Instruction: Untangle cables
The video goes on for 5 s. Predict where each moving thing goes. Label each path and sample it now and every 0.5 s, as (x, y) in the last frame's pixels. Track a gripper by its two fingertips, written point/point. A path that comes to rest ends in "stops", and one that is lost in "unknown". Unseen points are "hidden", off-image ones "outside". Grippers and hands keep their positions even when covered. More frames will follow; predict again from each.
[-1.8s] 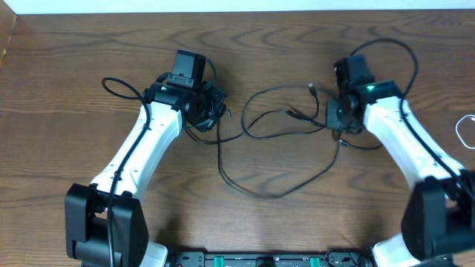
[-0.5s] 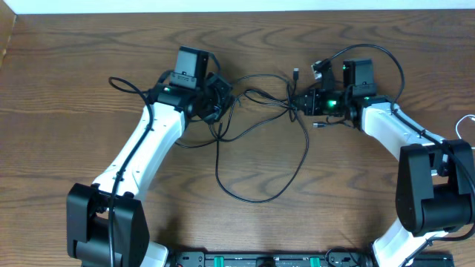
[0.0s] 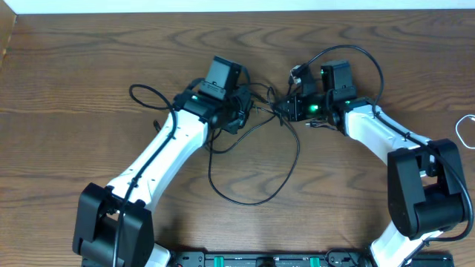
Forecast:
black cable 1: (258, 145) (254, 145) (252, 146) (250, 147) (249, 147) (250, 147) (250, 147) (265, 142) (284, 135) (302, 129) (304, 129)
black cable 2: (226, 122) (221, 128) (220, 129) (219, 130) (219, 131) (219, 131) (219, 131) (231, 127) (247, 123) (263, 118) (265, 120)
robot's left gripper: (248, 112)/(251, 105) (243, 104)/(251, 96) (240, 99)/(250, 96) (255, 106)/(265, 103) (262, 103)/(271, 101) (258, 105)/(266, 103) (257, 104)/(262, 103) (258, 104)/(259, 104) (155, 122)/(156, 121) (177, 115)/(179, 113) (239, 105)/(253, 99)
robot's right gripper: (274, 106)/(274, 106) (267, 110)/(267, 110) (262, 112)/(262, 112) (262, 113)/(262, 113) (264, 112)/(264, 112) (266, 111)/(266, 111) (264, 113)/(264, 113) (265, 114)/(265, 114) (345, 103)/(345, 103) (329, 107)/(329, 107) (317, 114)/(317, 114)

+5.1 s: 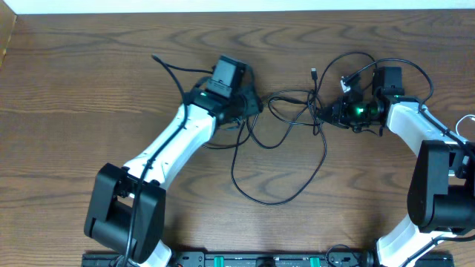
robot's left gripper: (245, 107)/(260, 102) (267, 108)/(282, 102) (284, 114)/(308, 108) (274, 126)/(298, 122) (271, 105)/(299, 104) (280, 103)/(308, 103) (289, 108)/(317, 108) (284, 111)/(311, 111) (285, 110)/(310, 110) (287, 110)/(310, 110) (296, 110)/(301, 110)

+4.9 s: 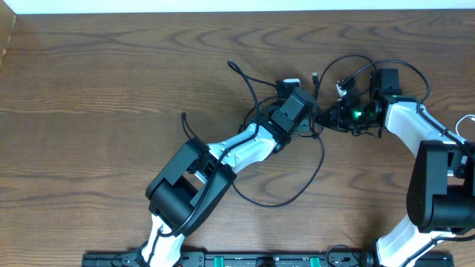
black cable 1: (302, 131) (303, 131) (302, 133) (301, 134) (301, 134) (301, 134) (300, 134) (306, 132) (332, 139) stops
black cable 2: (263, 122) (261, 124) (259, 125) (258, 126) (258, 126) (258, 126) (257, 127) (263, 120) (312, 122) stops
robot's left gripper: (294, 110)/(302, 110) (297, 111)/(298, 111) (288, 110)/(289, 110) (249, 89)/(251, 89) (250, 94)/(252, 94) (241, 103)/(244, 103) (238, 106)/(242, 106) (237, 107)/(242, 107) (229, 109)/(250, 105) (249, 121)/(283, 115) (220, 106)/(259, 101)
robot's right gripper: (317, 120)/(317, 120) (317, 120)/(317, 120) (317, 120)/(317, 120) (319, 121)/(319, 121) (316, 120)/(321, 121) (307, 111)/(325, 116) (297, 115)/(301, 116) (314, 95)/(314, 95) (351, 85)/(351, 85) (355, 81)/(355, 81) (358, 81)/(358, 81)

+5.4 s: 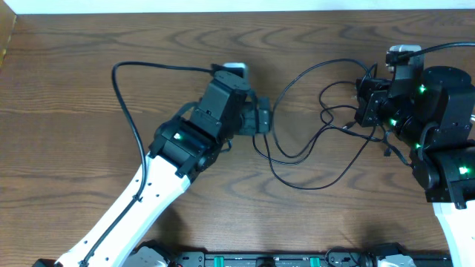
black cable 1: (333, 141) (333, 141) (333, 141) (325, 139) (301, 137) (354, 153) (364, 155) (343, 150) (325, 146) (319, 145) (313, 145)
black cable 2: (310, 120) (310, 121) (310, 121) (297, 115) (237, 108) (296, 108) (307, 104) (285, 102) (267, 101) (263, 100) (260, 99)
robot's left gripper: (232, 103)/(272, 107) (241, 95)/(281, 104) (263, 104)/(299, 118) (184, 89)/(221, 94) (76, 109)/(111, 95) (56, 129)/(88, 106) (101, 113)/(134, 95) (199, 81)/(231, 78) (261, 84)/(291, 86) (286, 86)/(315, 91) (287, 72)/(318, 74)
robot's right gripper: (357, 82)/(357, 82) (357, 83)/(357, 83) (357, 83)/(357, 83) (357, 84)/(357, 84) (371, 85)/(371, 85) (417, 85)/(417, 85) (391, 78)/(391, 78) (344, 80)/(344, 80) (326, 82)/(326, 82) (316, 82)/(316, 82) (313, 85)/(313, 85)

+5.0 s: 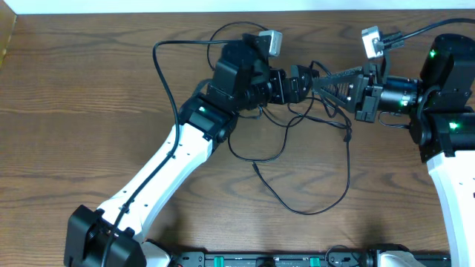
black cable 1: (313, 145) (311, 144) (279, 124) (212, 128) (220, 131) (226, 137) (226, 152) stops
black cable 2: (260, 99) (259, 99) (219, 98) (170, 113) (183, 122) (183, 125) (174, 137) stops
robot's left gripper: (287, 72)/(318, 74) (286, 73)/(320, 73) (187, 81)/(223, 67) (95, 103)/(124, 81) (144, 91)/(145, 90) (149, 76)/(150, 75) (155, 86)/(157, 86) (116, 116)/(143, 102) (97, 127)/(124, 108) stops
robot's right gripper: (313, 85)/(313, 85) (309, 89)/(309, 89) (310, 86)/(310, 86) (356, 68)/(356, 68) (319, 84)/(319, 84) (280, 90)/(284, 86) (236, 111)/(252, 91) (205, 132)/(222, 117) (187, 152)/(205, 138) (180, 159)/(205, 147) (179, 156)/(202, 148)

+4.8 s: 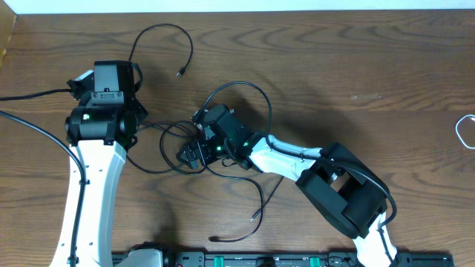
black cable 1: (226, 152) (226, 152) (226, 152) (226, 152) (226, 152) (226, 152) (235, 146) (262, 145) (293, 145) (289, 145) (255, 117)
black cable 2: (174, 137) (174, 137) (174, 137) (174, 137) (174, 137) (174, 138) (184, 133) (198, 126) (212, 119) (208, 125) (183, 126)
robot's left gripper: (97, 127)/(124, 108) (96, 127)/(124, 108) (96, 126)/(124, 107) (96, 126)/(124, 106) (96, 126)/(124, 106) (97, 124)/(124, 104) (98, 124)/(126, 104) (139, 114)/(165, 97) (203, 93)/(231, 87) (222, 87)/(247, 83) (168, 80)/(197, 71)
robot's right gripper: (178, 157)/(201, 148) (182, 153)/(204, 146) (180, 155)/(204, 146) (173, 160)/(199, 150) (171, 157)/(197, 151) (175, 151)/(189, 149) (201, 138)/(201, 138) (236, 72)/(236, 72) (235, 85)/(235, 85) (231, 89)/(231, 89) (254, 85)/(254, 85)

